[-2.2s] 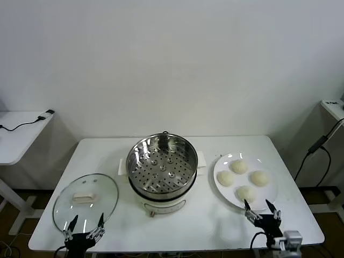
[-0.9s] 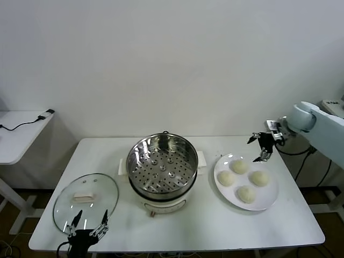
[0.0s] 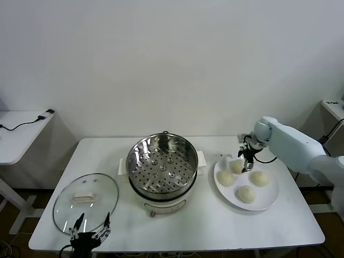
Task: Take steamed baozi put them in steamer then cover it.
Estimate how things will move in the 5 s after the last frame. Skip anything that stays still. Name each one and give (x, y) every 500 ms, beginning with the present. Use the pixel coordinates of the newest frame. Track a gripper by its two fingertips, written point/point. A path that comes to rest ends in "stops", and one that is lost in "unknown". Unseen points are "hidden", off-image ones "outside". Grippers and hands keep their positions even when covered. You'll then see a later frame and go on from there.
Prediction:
white baozi: (239, 167) (237, 167) (229, 145) (198, 136) (168, 144) (163, 151) stops
white baozi: (226, 178) (226, 178) (226, 178) (226, 178) (226, 178) (226, 178) (226, 178) (226, 178) (226, 178) (226, 177) (224, 170)
robot's left gripper: (83, 212)/(108, 211) (84, 213)/(109, 212) (83, 209)/(108, 208) (84, 204)/(109, 203) (81, 203)/(106, 201) (80, 203)/(106, 201) (81, 203)/(107, 201) (80, 200)/(106, 198) stops
robot's right gripper: (239, 159)/(242, 174) (239, 160)/(241, 173) (230, 138)/(234, 151) (175, 127)/(189, 139) (158, 146)/(175, 150) (155, 151)/(172, 154) (153, 146)/(172, 151) (198, 129)/(213, 144) (225, 154)/(231, 172) (230, 166)/(233, 184) (228, 171)/(230, 186)

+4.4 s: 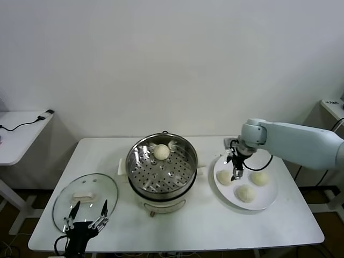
white baozi: (226, 178) (224, 171) (222, 164) (212, 155) (168, 137) (149, 160) (145, 167) stops
robot's left gripper: (79, 200)/(105, 198) (78, 200)/(105, 198) (80, 200)/(106, 198) (80, 198)/(107, 197) (79, 196)/(106, 195) (78, 196)/(105, 194) (78, 195)/(105, 193) (78, 194)/(105, 193) (77, 192)/(103, 190) (77, 194)/(104, 193) (78, 195)/(104, 193)
robot's right gripper: (230, 166)/(233, 183) (229, 171)/(230, 186) (226, 169)/(227, 182) (214, 134)/(215, 148) (164, 137)/(167, 154) (152, 156)/(153, 172) (149, 159)/(150, 177) (162, 148)/(165, 168) (228, 151)/(234, 170) (248, 175)/(254, 195) (249, 184)/(254, 203)

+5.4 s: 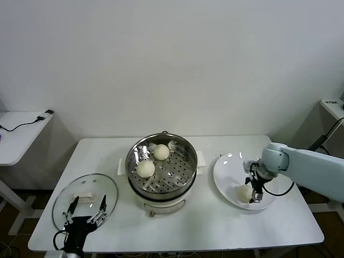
white baozi: (246, 194) (243, 191) (222, 141) (174, 156) (167, 179) (163, 184) stops
robot's right gripper: (247, 185)/(250, 204) (244, 183)/(247, 197) (211, 131)/(219, 146) (162, 160)/(180, 165) (158, 180)/(176, 180) (153, 183)/(174, 183) (179, 153)/(201, 159) (243, 145)/(258, 161) (259, 161)/(268, 178) (259, 168)/(264, 185) (259, 171)/(262, 184)

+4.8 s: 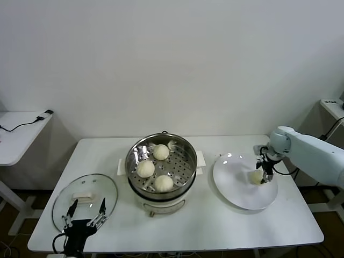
white baozi: (258, 177) (257, 170) (218, 135) (184, 150) (180, 161) stops
robot's left gripper: (76, 198)/(103, 196) (76, 198)/(103, 197) (77, 196)/(104, 195) (78, 196)/(105, 194) (78, 195)/(105, 194) (77, 195)/(104, 193) (77, 192)/(104, 191) (76, 188)/(103, 188) (74, 187)/(101, 187) (61, 184)/(89, 187) (64, 193)/(82, 202)
robot's right gripper: (259, 170)/(263, 184) (256, 161)/(259, 175) (215, 129)/(219, 144) (179, 144)/(183, 160) (182, 155)/(185, 170) (178, 149)/(181, 168) (169, 110)/(164, 129) (216, 94)/(201, 106) (251, 133)/(232, 139) (259, 182)/(240, 185) (264, 188)/(244, 189)

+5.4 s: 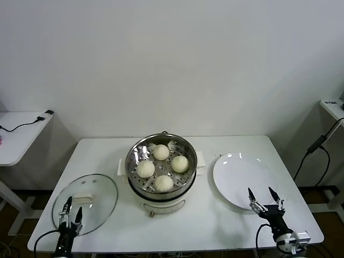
glass lid with white handle: (85, 204) (85, 204) (85, 204) (83, 202) (74, 189) (69, 164) (101, 160) (135, 158) (158, 158) (162, 160) (161, 163)
robot's left gripper: (71, 196)/(81, 206) (71, 186)/(79, 197) (73, 185)/(79, 193) (75, 187)/(77, 189) (67, 179)/(68, 180) (54, 146)/(55, 148) (92, 139)/(93, 140) (124, 138)/(125, 139) (151, 136)/(152, 138) (154, 140)/(155, 142) (154, 144)/(155, 146)
robot's right gripper: (267, 189)/(246, 190) (269, 191)/(248, 192) (268, 192)/(247, 192) (267, 191)/(246, 191) (268, 189)/(247, 189) (270, 188)/(248, 188) (267, 186)/(245, 188) (267, 188)/(246, 189) (270, 191)/(248, 192) (274, 192)/(252, 192) (275, 192)/(253, 192)

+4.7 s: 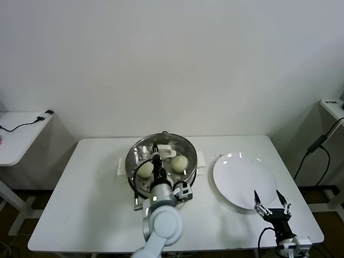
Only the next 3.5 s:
robot's left gripper: (154, 142)/(155, 144) (154, 144)/(155, 146) (156, 146)/(156, 147) (156, 142)/(158, 152) (145, 140)/(155, 155) (89, 153)/(115, 159) (71, 181)/(96, 181) (71, 189)/(94, 188)
robot's right gripper: (274, 192)/(252, 192) (275, 192)/(252, 192) (275, 193)/(252, 192) (273, 192)/(250, 192) (268, 189)/(246, 189) (265, 188)/(243, 188) (265, 191)/(244, 192) (266, 193)/(245, 193)

